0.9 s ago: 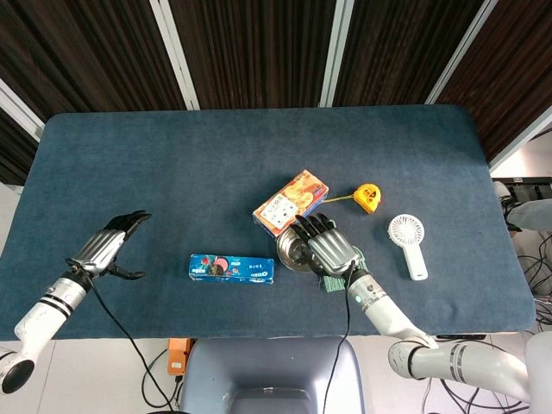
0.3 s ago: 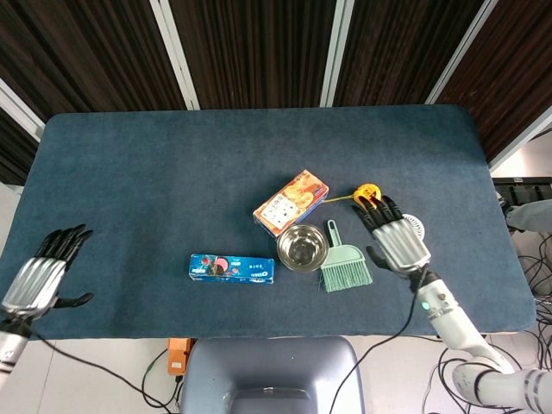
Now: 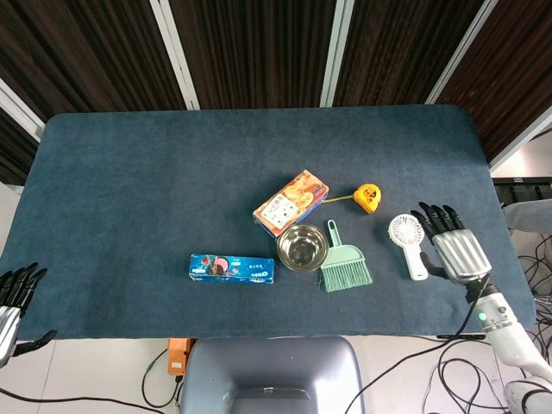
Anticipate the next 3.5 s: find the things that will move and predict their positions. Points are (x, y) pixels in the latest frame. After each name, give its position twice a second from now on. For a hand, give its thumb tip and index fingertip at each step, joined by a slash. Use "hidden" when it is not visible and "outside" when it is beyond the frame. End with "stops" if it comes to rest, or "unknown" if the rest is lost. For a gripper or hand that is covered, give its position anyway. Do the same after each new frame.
left robot hand: (56, 332)/(47, 270) (60, 342)/(52, 283) (64, 342)/(56, 282) (64, 342)/(56, 281) (63, 342)/(56, 281) (63, 341)/(55, 280) (64, 335)/(51, 276) (64, 335)/(45, 276)
right robot hand: (422, 253)/(411, 211) (436, 258)/(423, 236) (431, 269)/(418, 249) (430, 269)/(417, 250) (430, 269)/(416, 250) (429, 271)/(414, 250) (437, 262)/(426, 228) (458, 287)/(457, 244)

